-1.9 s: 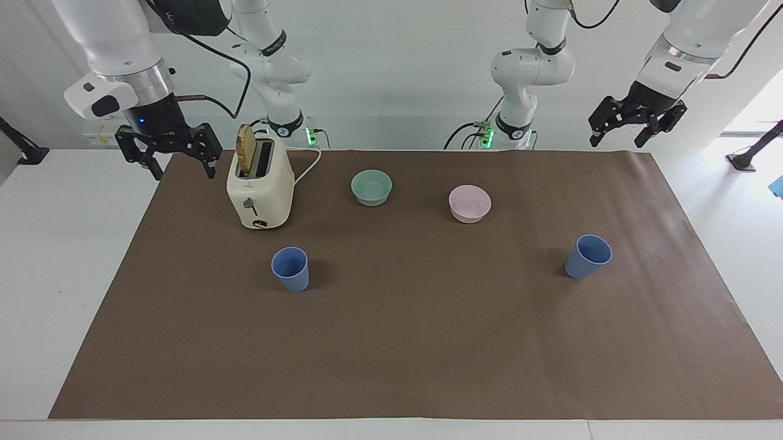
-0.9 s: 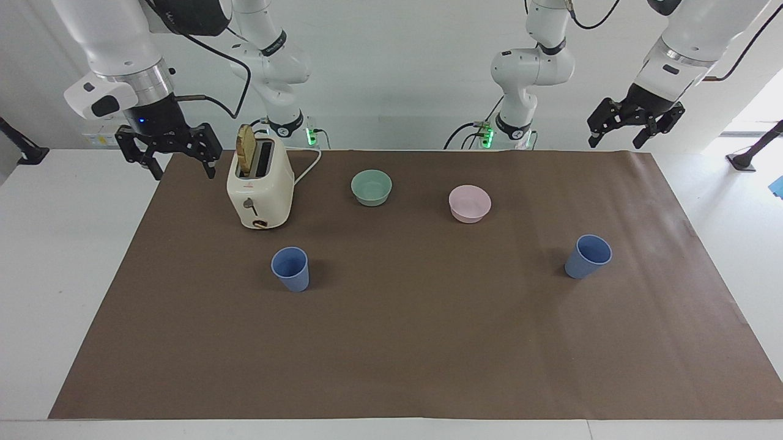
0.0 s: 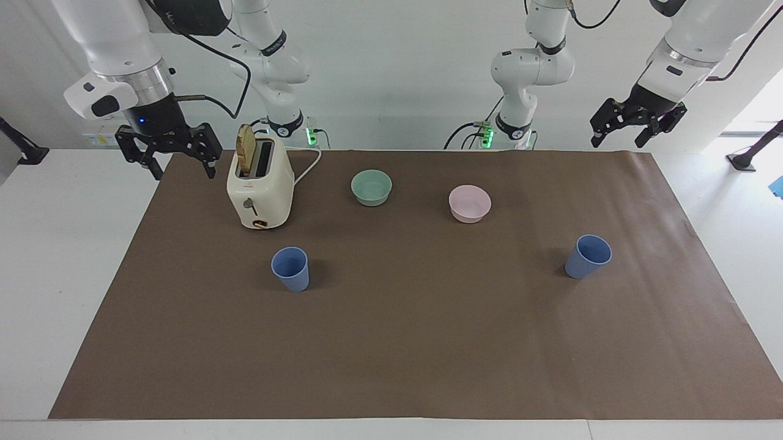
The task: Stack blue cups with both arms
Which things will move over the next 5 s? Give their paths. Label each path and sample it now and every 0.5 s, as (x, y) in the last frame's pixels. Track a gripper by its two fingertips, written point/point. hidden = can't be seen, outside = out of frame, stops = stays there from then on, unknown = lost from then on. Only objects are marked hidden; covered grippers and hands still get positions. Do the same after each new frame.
blue cup: (589, 257) (589, 257) (589, 257) (589, 257) (589, 257) (590, 259) (600, 242) (512, 234) (457, 243) (428, 253) (423, 253)
robot's left gripper: (597, 145)/(638, 144) (619, 172)/(655, 168) (627, 210)/(659, 203) (597, 248)/(624, 237) (592, 253)/(614, 244) (603, 253)/(604, 253) (616, 236)/(618, 236) (528, 229)/(530, 228) (452, 246)/(454, 246) (440, 250)/(442, 250) (434, 251)/(435, 250)

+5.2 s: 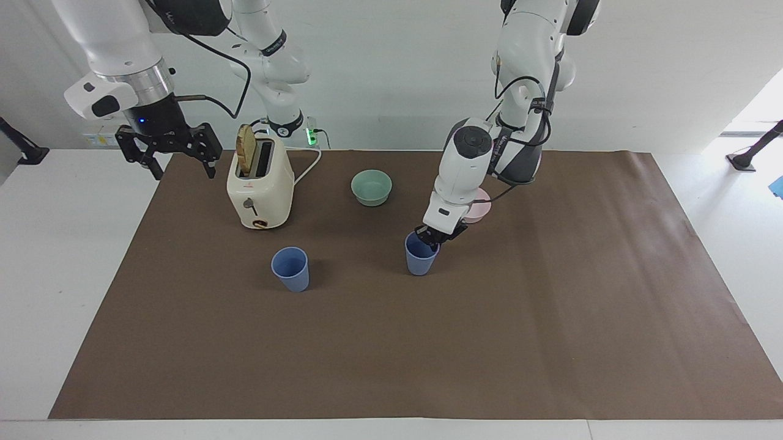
blue cup: (290, 269) (290, 269) (290, 269) (290, 269) (290, 269) (290, 269) (290, 269) (290, 269) (290, 269) (290, 270) (303, 257)
robot's left gripper: (432, 252)/(437, 251) (445, 245)/(476, 238) (514, 210)/(551, 208) (565, 187)/(605, 190) (586, 159)/(629, 162) (592, 152)/(635, 154) (595, 140)/(639, 142) stops
robot's right gripper: (161, 177)/(210, 176) (161, 177)/(210, 176) (163, 177)/(212, 175) (171, 178)/(220, 176) (207, 208)/(250, 204) (234, 247)/(274, 241) (243, 265)/(280, 260) (250, 272)/(286, 266) (266, 273)/(285, 269) (274, 273)/(276, 272) (285, 260)/(287, 259)

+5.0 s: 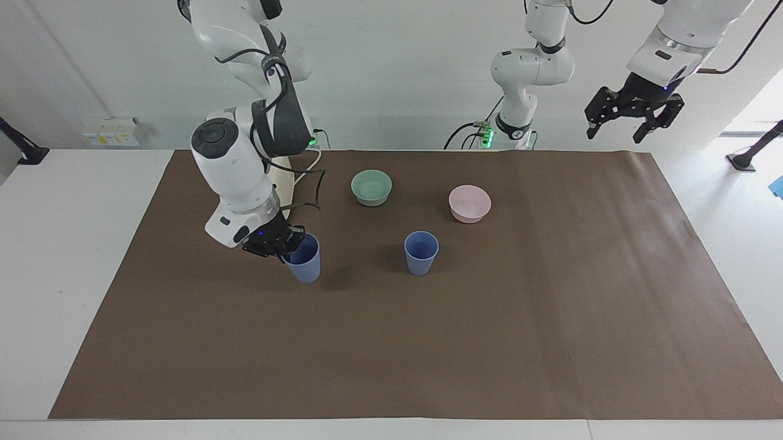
blue cup: (302, 258) (354, 239) (401, 222) (416, 220) (424, 228) (424, 235) (422, 242) stops
robot's right gripper: (284, 260)/(286, 260) (336, 241)/(338, 240) (383, 222)/(385, 222) (403, 225)/(405, 224) (408, 229)/(410, 229) (406, 235)/(408, 235) (404, 243)/(406, 243) (398, 245)/(411, 243) (371, 249)/(408, 245) (301, 245)/(343, 242) (229, 226)/(273, 224)

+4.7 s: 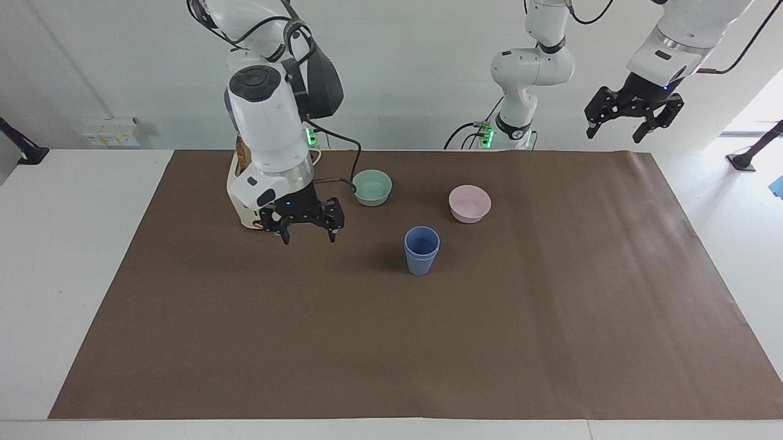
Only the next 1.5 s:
robot's right gripper: (275, 239)/(318, 237) (201, 215)/(247, 213) (179, 188)/(226, 188) (173, 182)/(221, 183)

